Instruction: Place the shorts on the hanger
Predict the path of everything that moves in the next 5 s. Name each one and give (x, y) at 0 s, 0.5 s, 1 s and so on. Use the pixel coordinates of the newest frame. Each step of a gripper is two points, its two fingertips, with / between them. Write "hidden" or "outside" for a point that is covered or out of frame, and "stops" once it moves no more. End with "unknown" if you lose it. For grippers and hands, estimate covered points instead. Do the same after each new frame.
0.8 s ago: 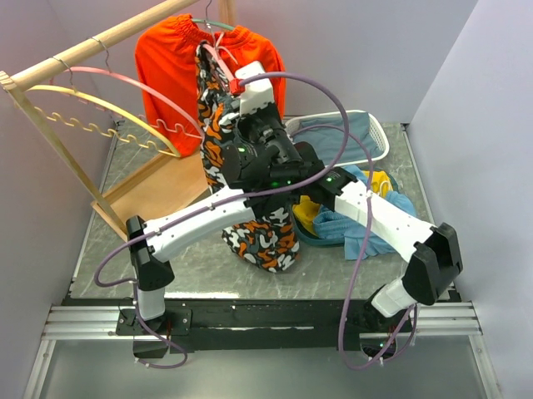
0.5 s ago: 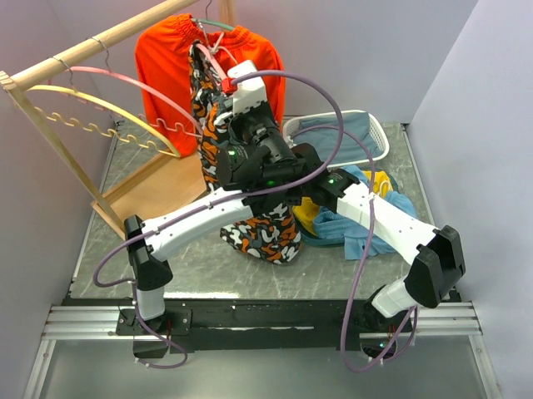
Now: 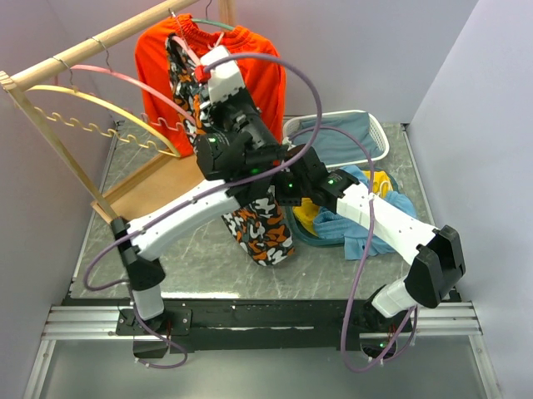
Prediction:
camouflage shorts: (227, 158) (231, 158) (241, 164) (243, 169) (235, 166) (230, 152) (220, 137) (211, 129) stops
pink hanger: (197, 67) (216, 69) (231, 79) (222, 82) (198, 72) (202, 58) (189, 48) (185, 44) (185, 42) (185, 43) (183, 47)
pink hanger: (127, 96) (123, 99) (124, 99) (126, 98) (126, 97) (124, 97) (120, 94) (116, 91) (116, 90) (119, 93) (130, 103)
robot's left gripper: (217, 96)/(222, 92) (234, 96)/(239, 93) (254, 112)/(259, 109) (244, 122)/(250, 121) (200, 99)/(205, 95) (239, 92)/(245, 89) (212, 76)/(217, 72) (210, 69)/(214, 65) (205, 64)/(210, 60) (211, 66)/(215, 63) (218, 79)/(249, 62)
robot's right gripper: (253, 202)/(274, 203) (256, 204)/(277, 204) (271, 204)/(292, 204) (271, 204)/(292, 204) (265, 202)/(286, 202) stops

